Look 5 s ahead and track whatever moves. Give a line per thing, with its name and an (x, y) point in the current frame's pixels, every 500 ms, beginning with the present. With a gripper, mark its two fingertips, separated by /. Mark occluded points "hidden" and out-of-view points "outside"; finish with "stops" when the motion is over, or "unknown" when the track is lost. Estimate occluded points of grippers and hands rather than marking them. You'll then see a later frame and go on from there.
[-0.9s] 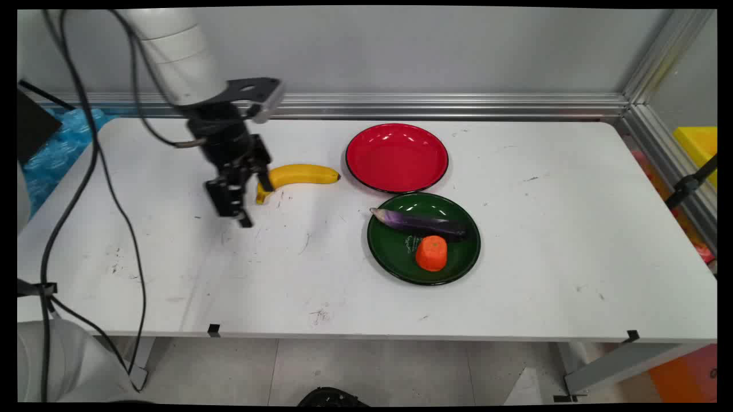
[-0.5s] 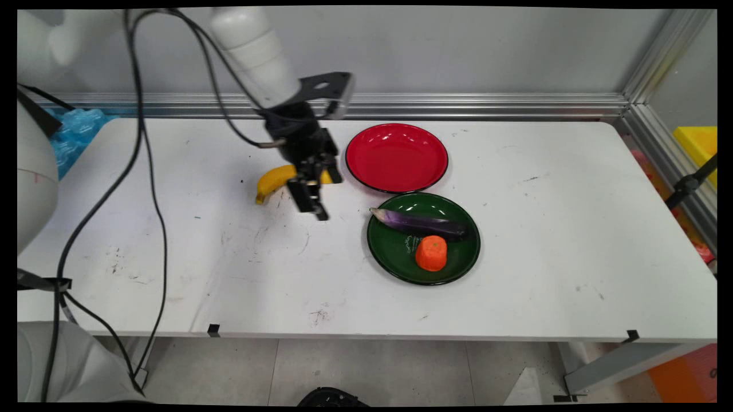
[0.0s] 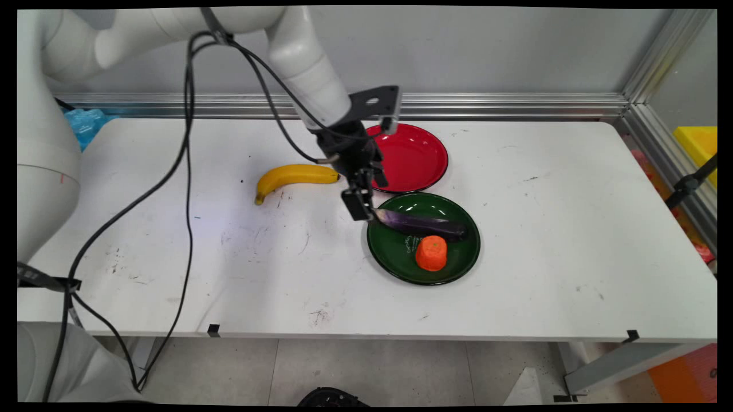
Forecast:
purple eggplant: (421, 224) (421, 224) (421, 224) (421, 225) (418, 220) (411, 196) (402, 169) (398, 148) stops
robot gripper: (370, 220)/(384, 187) (391, 232)/(403, 197) (400, 238)/(410, 206) (405, 238)/(411, 213) (403, 229)/(407, 211) (396, 202)/(400, 186) (387, 173)/(391, 159) (384, 153)/(387, 141) stops

